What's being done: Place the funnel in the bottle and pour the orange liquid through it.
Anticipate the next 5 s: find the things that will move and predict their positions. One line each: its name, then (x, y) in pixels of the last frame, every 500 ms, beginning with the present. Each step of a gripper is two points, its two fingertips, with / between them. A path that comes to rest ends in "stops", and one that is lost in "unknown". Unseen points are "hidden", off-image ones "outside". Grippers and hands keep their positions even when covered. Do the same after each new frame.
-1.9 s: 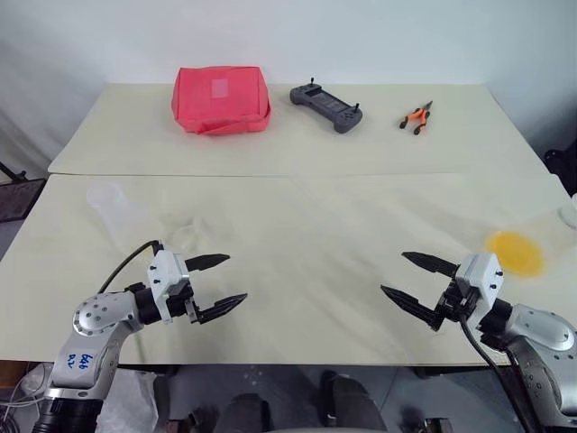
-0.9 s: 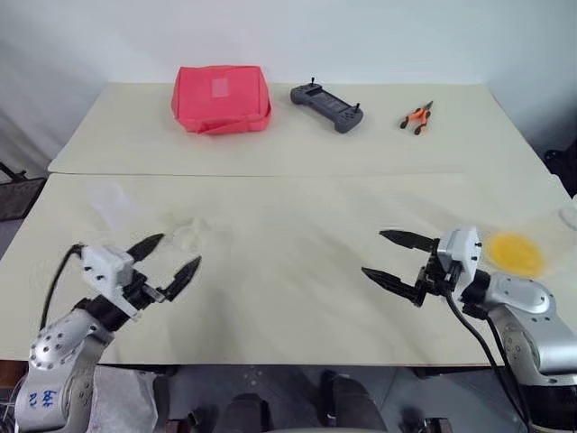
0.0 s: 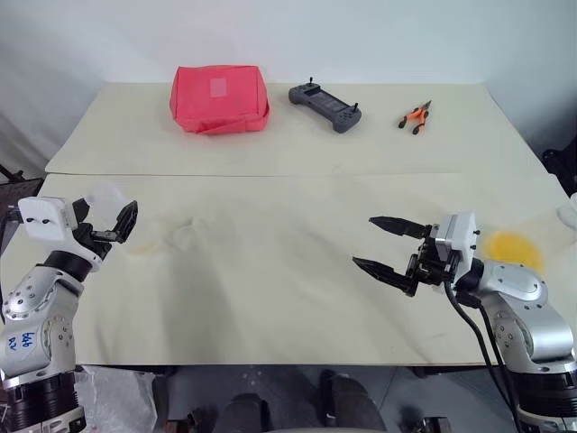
translucent conical flask: (125, 220) (128, 211) (254, 203) (323, 227) (330, 240) stops
clear funnel: (188, 235) (188, 235) (190, 234) (195, 232) (196, 231) (196, 231) (196, 231) (196, 231) (193, 229) (195, 220) (244, 176)
left gripper: (89, 198)/(136, 200) (99, 182)/(133, 185) (251, 176)/(268, 193) (334, 200)/(341, 223) (340, 214)/(344, 250) (313, 190)/(324, 226) (222, 179)/(245, 209) (164, 206)/(195, 229) (172, 211)/(188, 225) (184, 205)/(192, 210) (231, 163)/(238, 169)
right gripper: (369, 219)/(352, 258) (379, 214)/(360, 252) (396, 221)/(375, 259) (409, 226)/(384, 262) (412, 224)/(386, 260) (411, 223)/(384, 261) (405, 224)/(384, 264) (368, 226)/(355, 278) (368, 224)/(355, 274) (380, 223)/(364, 270) (405, 210)/(386, 255)

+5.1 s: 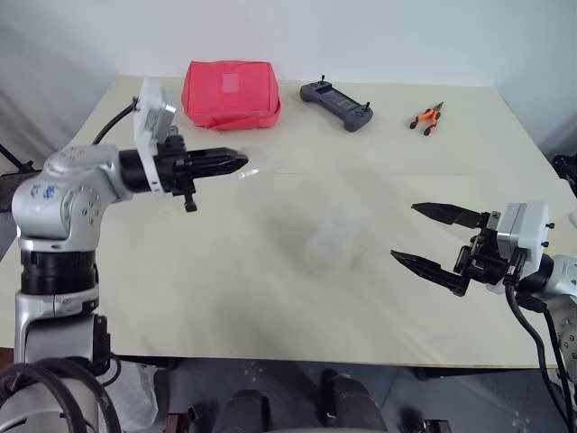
clear funnel: (256, 166) (301, 164) (322, 195) (330, 205) (343, 204) (346, 207) (346, 207) (346, 207) (342, 208) stops
left gripper: (242, 153)/(249, 160) (292, 152)/(297, 157) (313, 183)/(316, 188) (322, 190)/(325, 194) (339, 182)/(343, 188) (278, 181)/(289, 200) (258, 199)/(271, 228) (271, 198)/(277, 244) (278, 213)/(282, 259) stops
right gripper: (411, 207)/(390, 252) (415, 207)/(391, 250) (418, 209)/(392, 253) (423, 215)/(396, 257) (429, 218)/(400, 261) (461, 212)/(418, 246) (505, 236)/(447, 245) (562, 265)/(495, 257) (575, 226)/(567, 219) (575, 194)/(558, 188) (575, 216)/(554, 212)

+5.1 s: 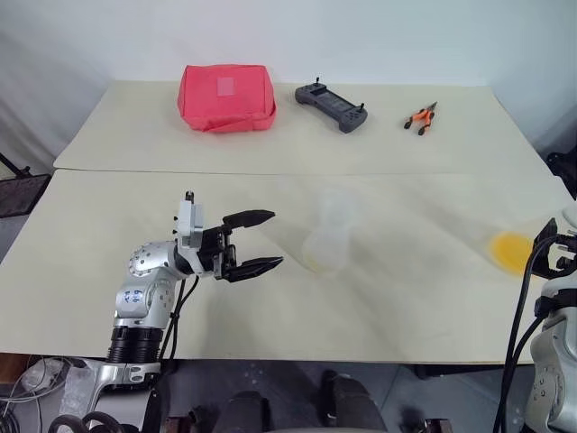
large clear carafe: (540, 238) (541, 236) (543, 234) (541, 227) (529, 213) (466, 170) (430, 147) (424, 136) (413, 124) (405, 117) (403, 114)
left gripper: (275, 213)/(283, 258) (274, 214)/(283, 258) (273, 215)/(283, 259) (272, 215)/(282, 258) (271, 213)/(281, 257) (270, 205)/(277, 250) (269, 199)/(276, 243) (271, 199)/(278, 242) (276, 200)/(283, 244) stops
right gripper: (575, 221)/(553, 217) (575, 214)/(559, 212) (575, 204)/(567, 204) (575, 191)/(563, 192) (564, 171)/(541, 174) (498, 125)/(447, 140) (426, 94)/(390, 134) (391, 111)/(371, 155) (364, 126)/(357, 166) (351, 135)/(348, 168) (347, 140)/(348, 169)

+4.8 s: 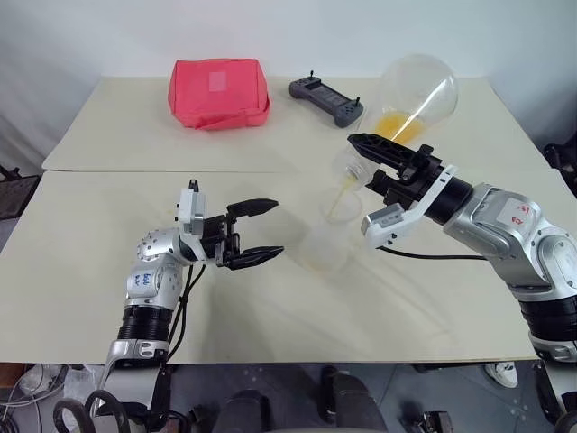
large clear carafe: (403, 113) (402, 116) (401, 113) (399, 106) (392, 105) (396, 100) (417, 97) (422, 162) (427, 199) stops
left gripper: (279, 203)/(284, 248) (279, 203)/(284, 248) (279, 204)/(284, 250) (279, 204)/(283, 250) (279, 204)/(283, 250) (276, 204)/(281, 249) (273, 202)/(279, 247) (267, 194)/(277, 234) (262, 186)/(277, 221) (257, 190)/(271, 225) (248, 209)/(255, 247)
right gripper: (347, 137)/(348, 169) (346, 143)/(349, 170) (345, 143)/(349, 169) (344, 142)/(349, 164) (337, 146)/(343, 165) (346, 124)/(343, 155) (389, 77)/(362, 123) (442, 128)/(404, 147) (473, 159)/(427, 162) (468, 156)/(428, 169) (438, 212)/(417, 254)

